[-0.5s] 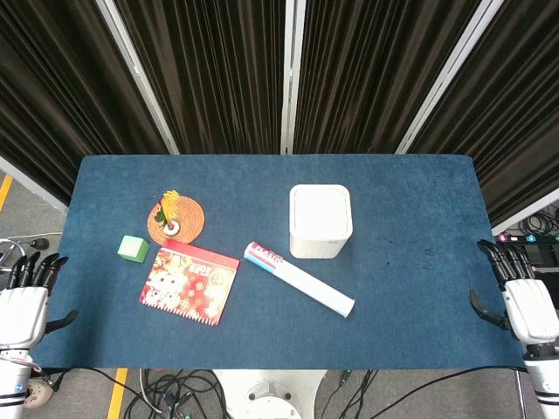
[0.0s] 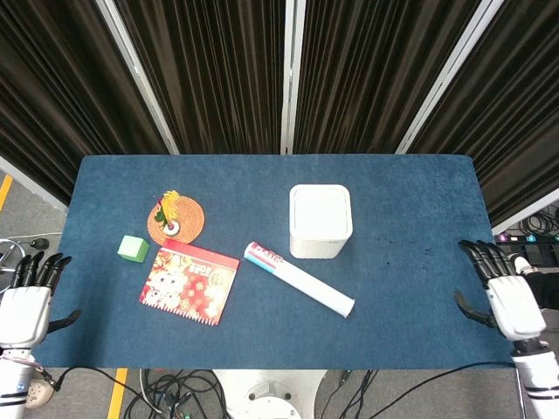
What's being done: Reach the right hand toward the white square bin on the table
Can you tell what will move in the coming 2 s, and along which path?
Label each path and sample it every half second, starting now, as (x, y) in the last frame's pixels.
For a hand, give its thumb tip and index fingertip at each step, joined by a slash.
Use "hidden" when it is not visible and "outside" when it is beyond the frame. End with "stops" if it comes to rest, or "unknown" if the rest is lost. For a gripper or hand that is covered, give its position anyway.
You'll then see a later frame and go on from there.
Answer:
right robot hand: (456, 292)/(459, 243) (367, 257)/(348, 219) (333, 253)/(317, 230) (355, 242)/(342, 203) (438, 280)/(438, 231)

